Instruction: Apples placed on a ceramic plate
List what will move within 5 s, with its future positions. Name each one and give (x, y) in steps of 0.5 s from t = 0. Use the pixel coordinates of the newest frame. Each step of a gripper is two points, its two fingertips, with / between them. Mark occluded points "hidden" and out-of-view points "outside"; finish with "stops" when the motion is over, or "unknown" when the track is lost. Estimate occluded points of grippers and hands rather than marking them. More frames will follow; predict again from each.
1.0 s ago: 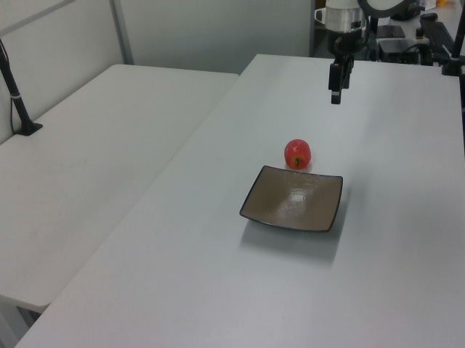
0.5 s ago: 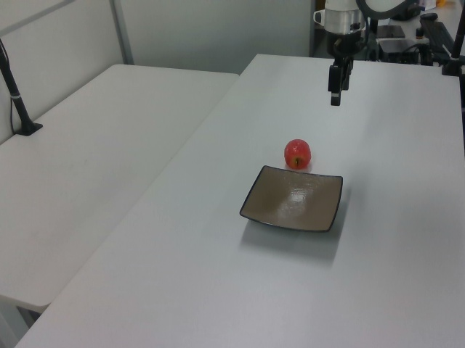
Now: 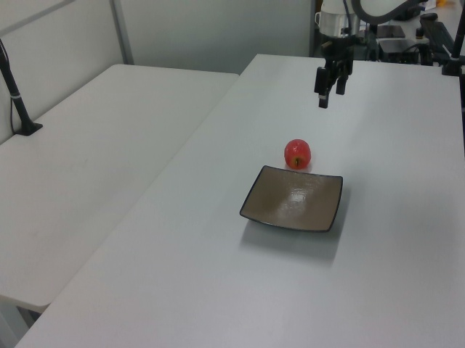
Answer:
red apple: (297, 154) (297, 154) (297, 154) (297, 154) (297, 154) (297, 154) (297, 154) (294, 137) (291, 122) (288, 137) (289, 166)
gripper: (341, 96)/(326, 109) (329, 106)/(305, 114) (319, 113)/(291, 117) (310, 125)/(280, 124) (312, 134)/(282, 134) (314, 149)/(284, 150) (310, 153)/(287, 155) (307, 138)/(284, 138) (304, 117)/(281, 115) (301, 137)/(278, 137) (302, 161)/(278, 163)

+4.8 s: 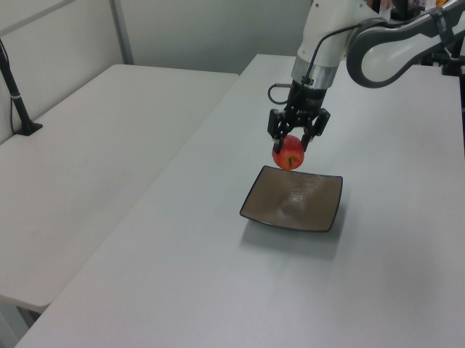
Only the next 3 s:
red apple: (288, 152) (291, 193) (294, 196) (298, 199) (300, 202) stops
gripper: (301, 152)/(278, 153) (306, 164)/(275, 167) (306, 162)/(274, 166) (318, 149)/(290, 159) (329, 117)/(320, 136) (344, 81)/(333, 95) (344, 83)/(334, 96)

